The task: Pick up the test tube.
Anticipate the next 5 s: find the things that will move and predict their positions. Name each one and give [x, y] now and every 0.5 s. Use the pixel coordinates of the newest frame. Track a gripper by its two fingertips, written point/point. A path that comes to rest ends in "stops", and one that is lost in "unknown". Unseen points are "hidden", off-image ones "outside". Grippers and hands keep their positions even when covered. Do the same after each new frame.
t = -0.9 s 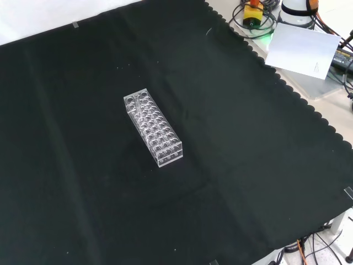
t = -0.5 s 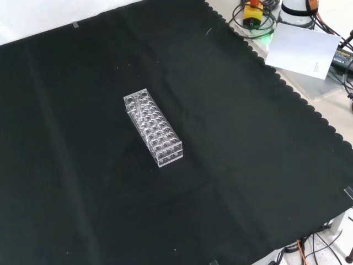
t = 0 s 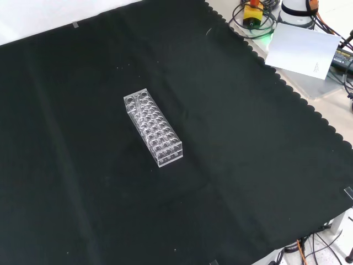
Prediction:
robot gripper: outside outside outside [130, 11]/[173, 16] [122, 35]/[163, 36] [114, 58]/[153, 55] [112, 71]/[147, 66] [115, 83]/[147, 76] [120, 93]/[149, 86] [123, 100]/[151, 92] [126, 103]/[151, 96]

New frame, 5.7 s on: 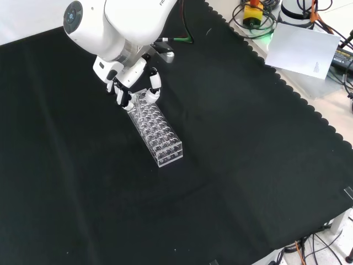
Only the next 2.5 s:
clear test tube: [140, 115] [139, 115] [138, 115] [138, 114] [134, 107] [132, 98]
robot gripper: [129, 107]/[150, 100] [131, 106]/[145, 101] [130, 106]/[142, 101] [130, 105]/[141, 100] [126, 99]/[138, 95] [124, 90]/[136, 87]

